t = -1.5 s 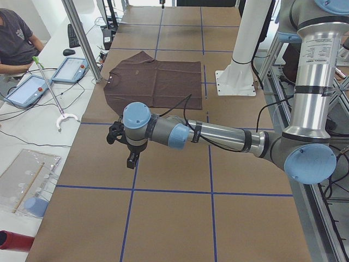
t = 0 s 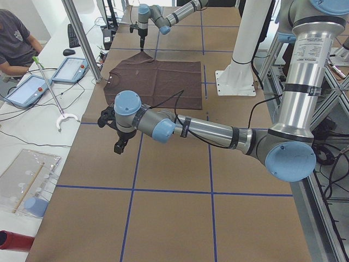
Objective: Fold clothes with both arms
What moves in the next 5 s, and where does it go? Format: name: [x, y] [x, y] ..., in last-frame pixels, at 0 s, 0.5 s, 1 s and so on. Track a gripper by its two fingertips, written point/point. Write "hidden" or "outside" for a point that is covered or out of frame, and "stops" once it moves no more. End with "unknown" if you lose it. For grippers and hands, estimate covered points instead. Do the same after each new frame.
robot's left gripper: [121, 151]/[131, 135] [121, 150]/[131, 134] [121, 150]/[131, 134] [120, 149]/[130, 133] [119, 149]/[129, 133] [119, 148]/[129, 132] [119, 147]/[129, 131] [114, 142]/[124, 127] [115, 124]/[122, 111] [122, 118]/[125, 106] [126, 121]/[127, 110]
robot's right gripper: [142, 51]/[143, 46] [142, 53]/[143, 48] [143, 55]/[144, 50] [143, 54]/[143, 53] [139, 54]/[139, 54] [136, 62]/[136, 62] [137, 69]/[137, 69] [139, 70]/[138, 65] [147, 58]/[148, 51] [156, 47]/[158, 40] [158, 46]/[159, 40]

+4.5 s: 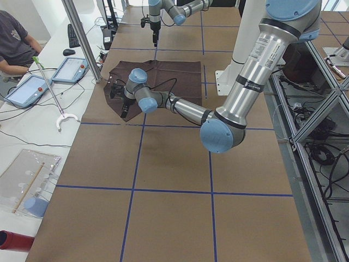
robot's left gripper: [122, 118]/[125, 106] [126, 121]/[128, 110] [126, 123]/[127, 112] [126, 124]/[127, 114] [126, 124]/[127, 116] [126, 122]/[126, 117] [126, 115]/[126, 114] [125, 96]/[125, 96] [130, 87]/[130, 87] [129, 86]/[129, 86] [129, 86]/[129, 84]

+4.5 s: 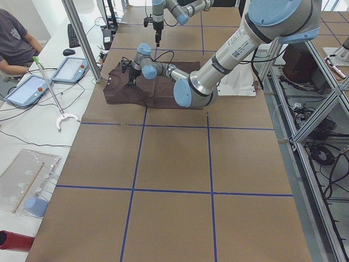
robot's left gripper: [129, 86]/[129, 85] [129, 86]/[129, 83] [137, 84]/[136, 74] [149, 85]/[149, 74] [157, 86]/[157, 75] [157, 85]/[158, 74] [158, 85]/[158, 74] [158, 85]/[158, 74] [158, 85]/[158, 73] [158, 85]/[158, 74] [173, 94]/[172, 82]
robot's right gripper: [158, 47]/[160, 41] [158, 47]/[160, 41] [162, 49]/[163, 43] [174, 56]/[175, 50] [188, 60]/[189, 54] [194, 64]/[194, 58] [195, 65]/[195, 59] [195, 64]/[196, 61] [196, 64]/[197, 62] [197, 63]/[197, 62] [196, 60]/[197, 60]

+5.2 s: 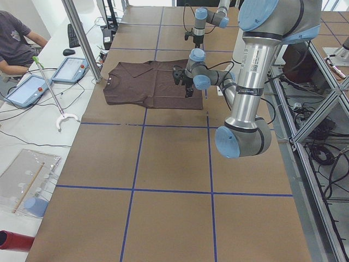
brown T-shirt: [153, 85] [154, 84] [154, 84] [154, 84] [154, 84] [154, 84] [155, 84] [155, 85] [157, 84] [162, 84] [168, 83]
robot's left gripper: [186, 97]/[183, 86] [197, 104]/[193, 94] [202, 109]/[197, 99] [201, 112]/[196, 103] [202, 111]/[197, 103] [202, 111]/[198, 104] [202, 110]/[199, 104] [201, 108]/[200, 106] [201, 105]/[201, 104] [206, 97]/[205, 96] [220, 89]/[220, 88]
robot's right gripper: [196, 59]/[196, 59] [194, 59]/[194, 58] [194, 58]/[194, 58] [194, 58]/[194, 58] [194, 58]/[194, 58] [194, 58]/[194, 57] [194, 58]/[194, 57] [194, 57]/[194, 57] [194, 57]/[194, 57] [197, 52]/[197, 52] [211, 48]/[211, 47]

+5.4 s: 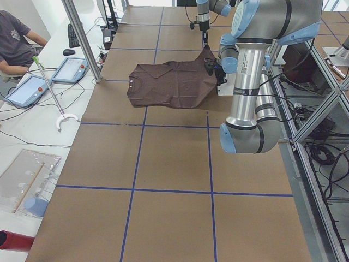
brown T-shirt: [172, 83] [164, 84] [160, 85] [157, 85] [154, 85] stops
robot's left gripper: [219, 86]/[219, 86] [197, 81]/[197, 80] [170, 86]/[170, 85] [151, 93]/[151, 92] [141, 101]/[141, 100] [139, 98]/[139, 98] [138, 97]/[138, 96] [137, 100]/[136, 94] [138, 97]/[136, 87] [138, 92]/[137, 82] [140, 88]/[139, 77]
robot's right gripper: [208, 48]/[208, 48] [185, 46]/[185, 46] [167, 46]/[167, 46] [153, 47]/[153, 47] [144, 49]/[144, 49] [139, 52]/[140, 51] [140, 56]/[140, 55] [142, 57]/[143, 56] [152, 59]/[156, 54] [164, 64]/[167, 59] [170, 63]/[173, 58]

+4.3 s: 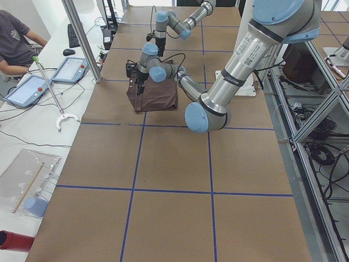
brown T-shirt: [154, 87] [154, 87] [154, 87] [154, 87] [157, 86] [164, 83] [170, 79] [186, 73] stops
robot's left gripper: [138, 94]/[137, 84] [140, 90]/[138, 79] [140, 87]/[139, 77] [140, 87]/[139, 76] [140, 86]/[139, 75] [140, 86]/[139, 75] [141, 84]/[140, 73] [145, 82]/[144, 71] [167, 86]/[164, 76] [190, 93]/[185, 85] [194, 94]/[190, 88]
robot's right gripper: [160, 63]/[163, 58] [167, 63]/[170, 58] [173, 65]/[175, 60] [174, 65]/[175, 63] [174, 64]/[174, 64] [180, 60]/[180, 60] [204, 58]/[204, 58] [223, 57]/[223, 57] [209, 55]/[210, 53] [189, 47]/[193, 44] [184, 48]/[188, 45]

